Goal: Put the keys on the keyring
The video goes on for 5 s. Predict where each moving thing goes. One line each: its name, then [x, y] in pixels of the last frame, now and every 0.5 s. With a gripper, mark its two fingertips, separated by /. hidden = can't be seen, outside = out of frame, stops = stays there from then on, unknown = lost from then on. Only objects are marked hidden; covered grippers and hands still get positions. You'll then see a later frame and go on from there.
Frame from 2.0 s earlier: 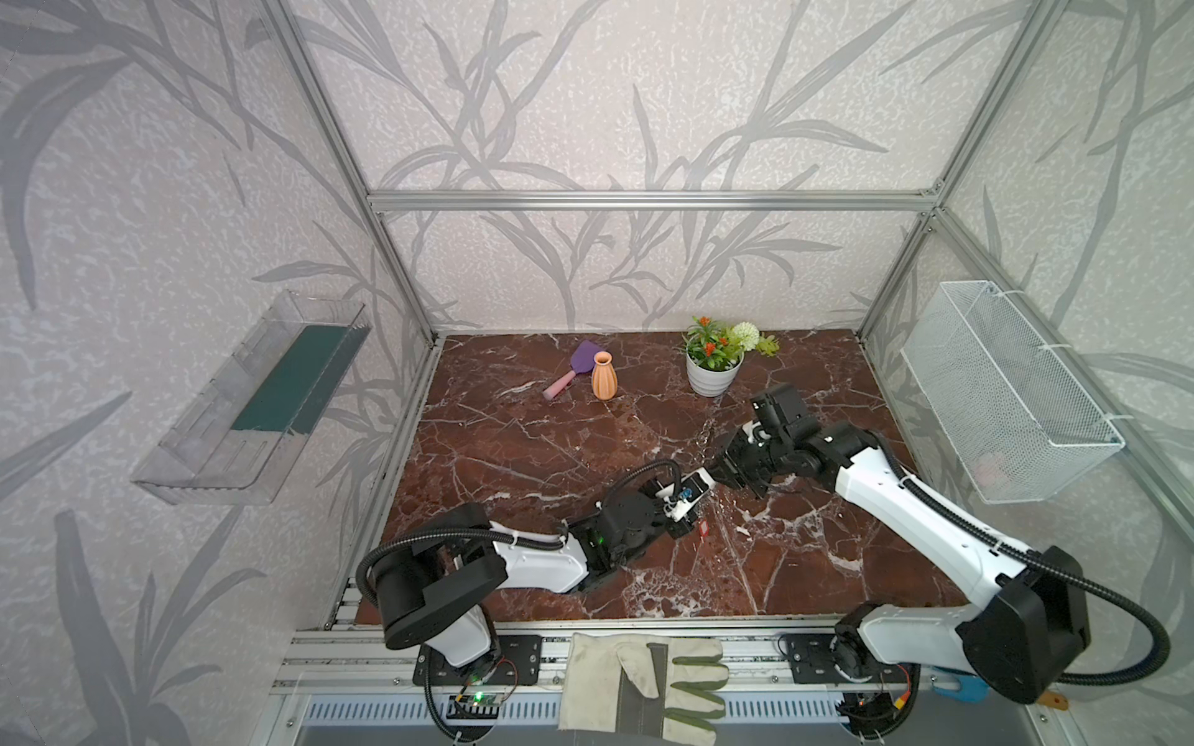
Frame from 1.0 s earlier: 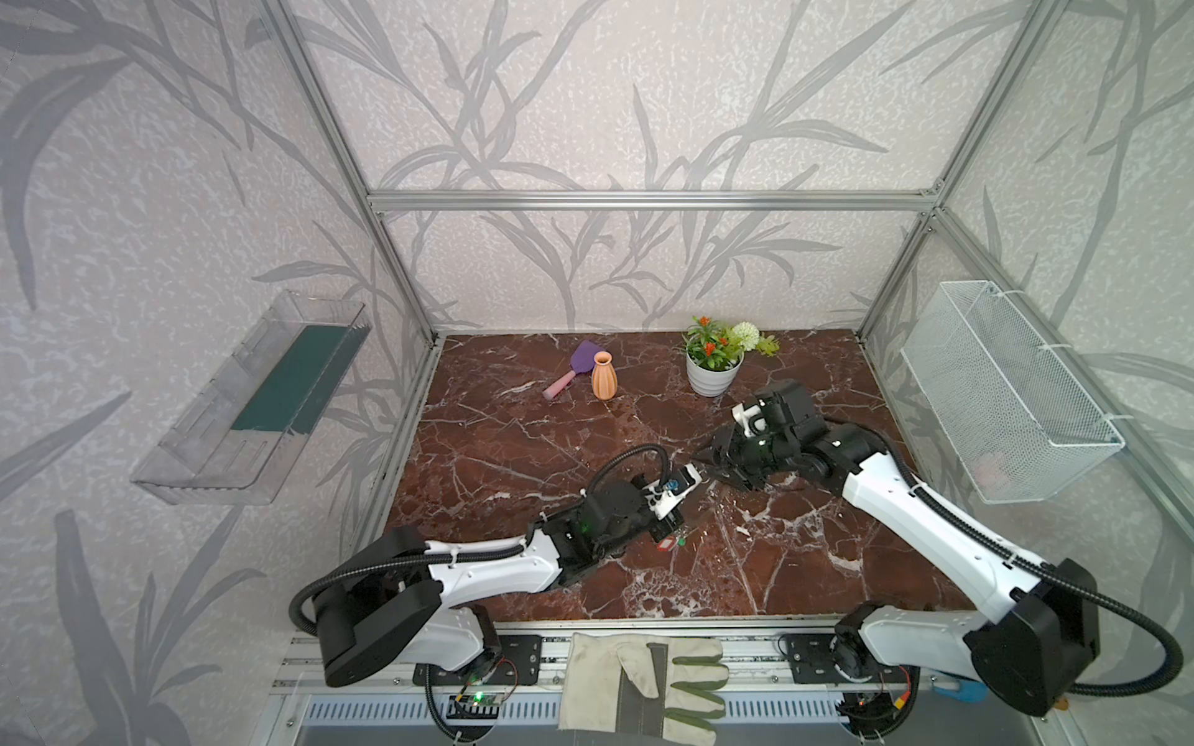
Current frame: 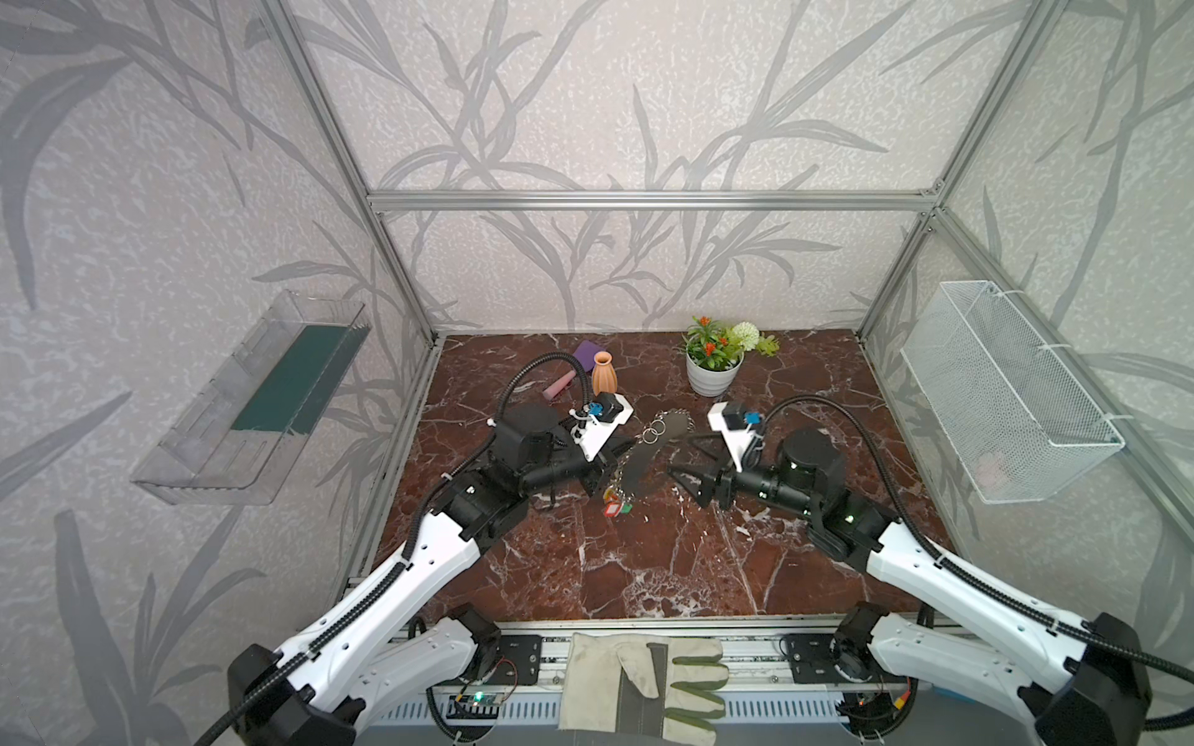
large metal keyring with colored tags: [649, 453] [646, 487] [647, 491] [646, 496] [651, 486] [647, 484] [643, 486] [648, 479] stops
left gripper: [634, 442]/[634, 448] [644, 454]/[642, 460] [644, 459]/[642, 465] [644, 461]/[642, 466] [645, 463]/[644, 468] [646, 463]/[644, 468] [647, 466]/[645, 471] [645, 474]/[644, 481] [643, 483]/[642, 491] [645, 474]/[645, 482] [649, 461]/[649, 468]
right gripper: [668, 466]/[675, 483] [654, 463]/[656, 479] stops

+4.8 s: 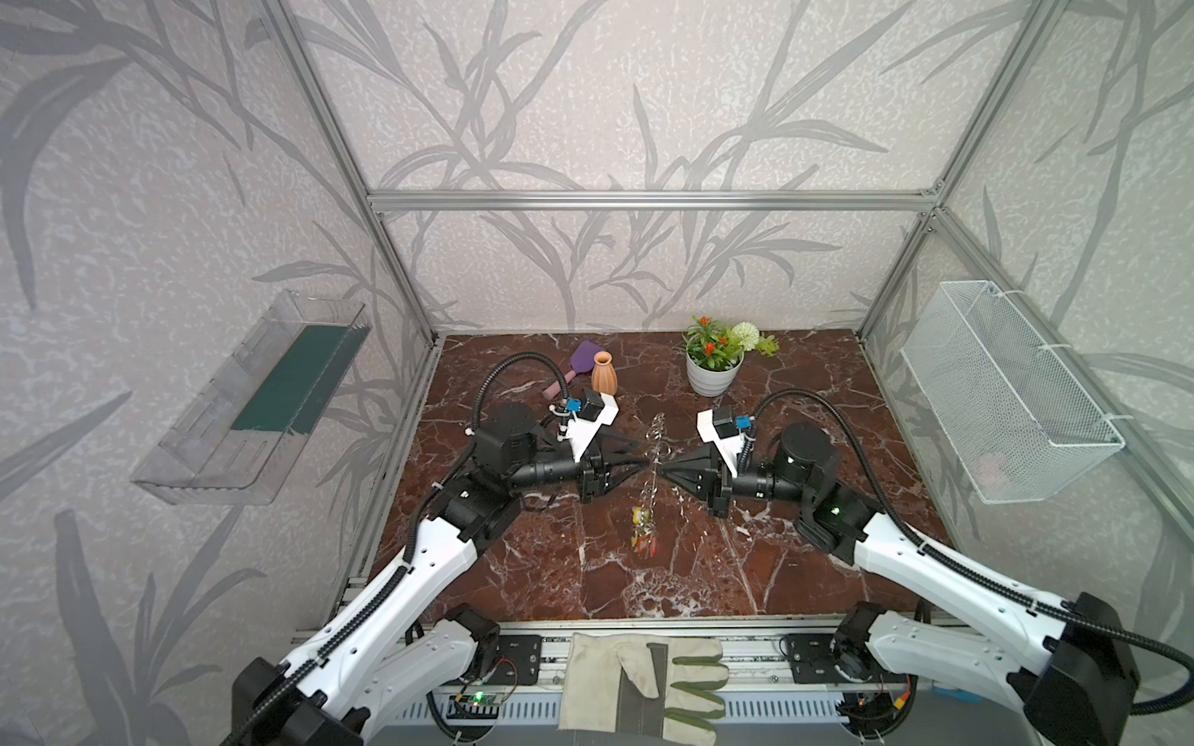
large metal keyring with colored tags: [651, 474] [651, 472] [651, 471] [651, 471] [648, 471] [632, 474] [629, 476] [619, 483] stops
left gripper: [647, 459]/[647, 466] [653, 464]/[653, 472] [653, 464]/[653, 471] [653, 464]/[653, 471] [650, 465]/[650, 470] [636, 466]/[636, 472] [631, 468]/[631, 474] [620, 473]/[620, 478] stops
right gripper: [657, 464]/[657, 470] [659, 464]/[659, 470] [658, 463]/[658, 469] [657, 462]/[657, 469] [657, 459]/[657, 469] [660, 451]/[659, 474] [664, 448]/[660, 472] [725, 452]/[726, 472] [726, 465]/[732, 479] [718, 477]/[726, 487] [715, 482]/[723, 490]

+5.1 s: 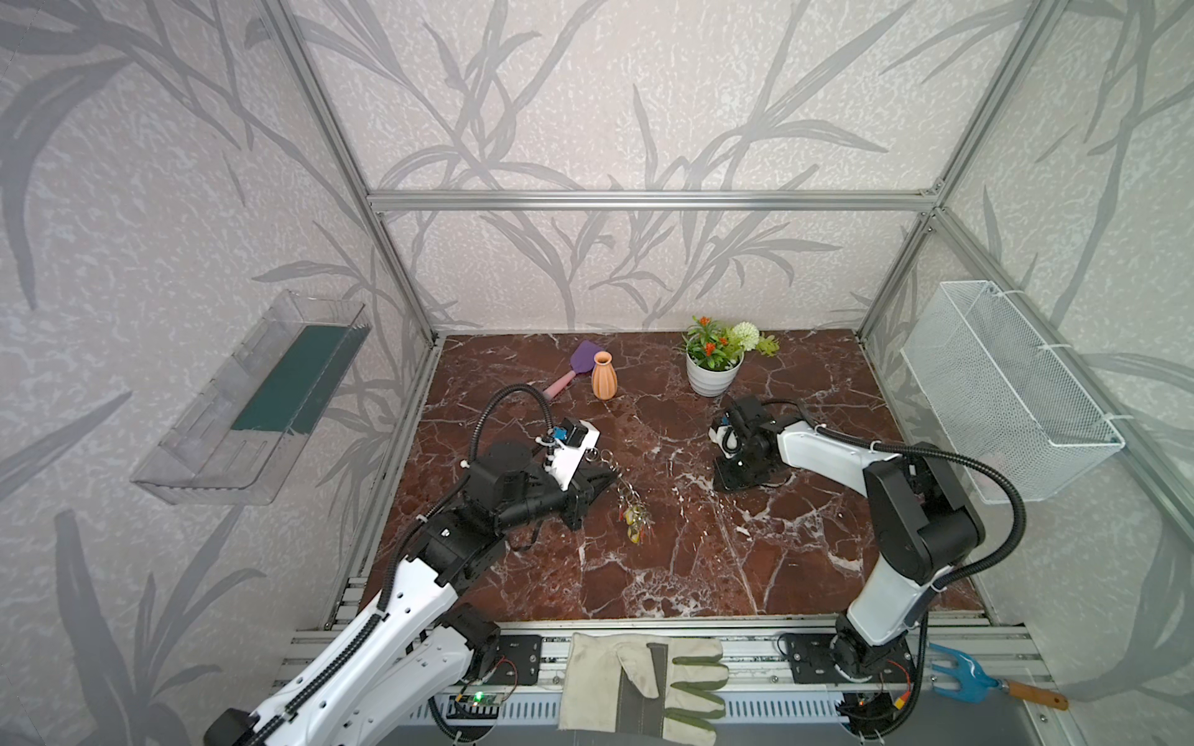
large metal keyring with colored tags: [616, 485] [616, 485] [616, 487] [616, 487] [617, 485] [623, 482] [641, 489] [648, 497] stops
key with black tag: [729, 479] [724, 479] [724, 479] [724, 479] [721, 478] [687, 463] [675, 462] [660, 486] stops
left gripper: [616, 472]/[616, 477] [618, 472]/[618, 477] [618, 474]/[618, 479] [618, 474]/[618, 479] [619, 471]/[619, 476] [624, 467]/[624, 473] [641, 474]/[641, 479] stops
right gripper: [714, 483]/[722, 490] [716, 472]/[726, 481] [718, 474]/[726, 479] [718, 476]/[724, 479] [718, 472]/[724, 478] [694, 454]/[696, 460] [681, 452]/[681, 458] [667, 472]/[667, 478] [663, 474]/[663, 480] stops

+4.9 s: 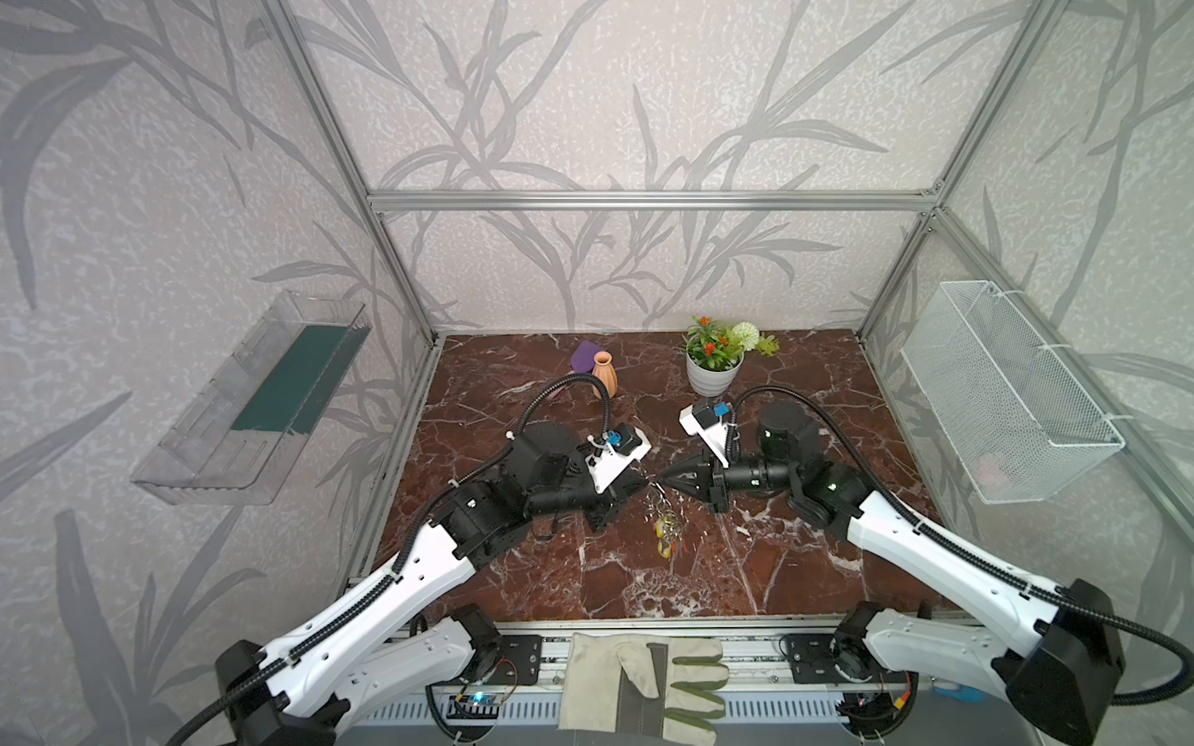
large metal keyring with colored tags: [655, 494] [651, 492] [647, 492] [647, 487] [650, 481] [655, 475] stops
left gripper: [649, 477]/[649, 483] [647, 479]/[647, 485] [644, 479]/[644, 485] [644, 476]/[644, 481] [649, 472]/[649, 478] [657, 468]/[657, 474] stops
right gripper: [657, 476]/[657, 481] [657, 476]/[657, 481] [653, 476]/[653, 481] [653, 472]/[653, 479] [659, 464]/[660, 474] [675, 448]/[677, 462] [681, 444]/[684, 462] [671, 453]/[674, 468] [667, 455]/[669, 464] [666, 455]/[668, 463] [668, 466]/[668, 472]

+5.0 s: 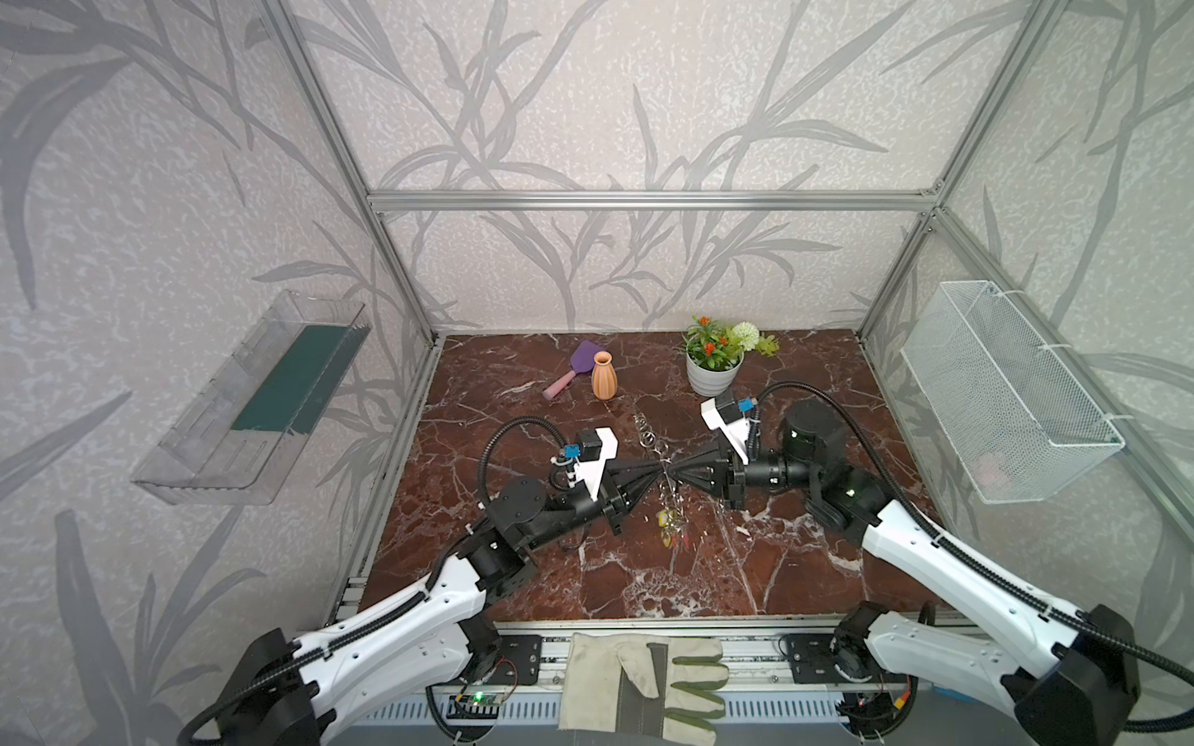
large metal keyring with colored tags: [660, 472] [664, 474] [660, 488] [659, 495] [660, 501] [662, 496] [656, 490] [656, 477] [659, 461] [661, 453] [655, 445]
key with black tag: [672, 481] [675, 489] [675, 492] [674, 498] [672, 505] [670, 507] [671, 487] [669, 477] [668, 461] [667, 455] [663, 448]
left gripper: [662, 464]/[662, 470] [636, 461]/[645, 477] [655, 459]/[661, 488] [663, 466]/[667, 489] [669, 475]/[670, 487] [670, 479]/[670, 487] [666, 472]/[666, 479] [659, 461]/[659, 467] [656, 446]/[656, 451] [662, 437]/[662, 442] [660, 430]/[662, 436]
right gripper: [668, 466]/[668, 472] [670, 472]/[670, 477] [670, 477]/[670, 482] [670, 481]/[670, 486] [670, 485]/[670, 490] [670, 485]/[670, 490] [669, 472]/[669, 482] [673, 448]/[674, 466] [673, 429]/[672, 448] [680, 409]/[680, 418] [680, 413]/[682, 420]

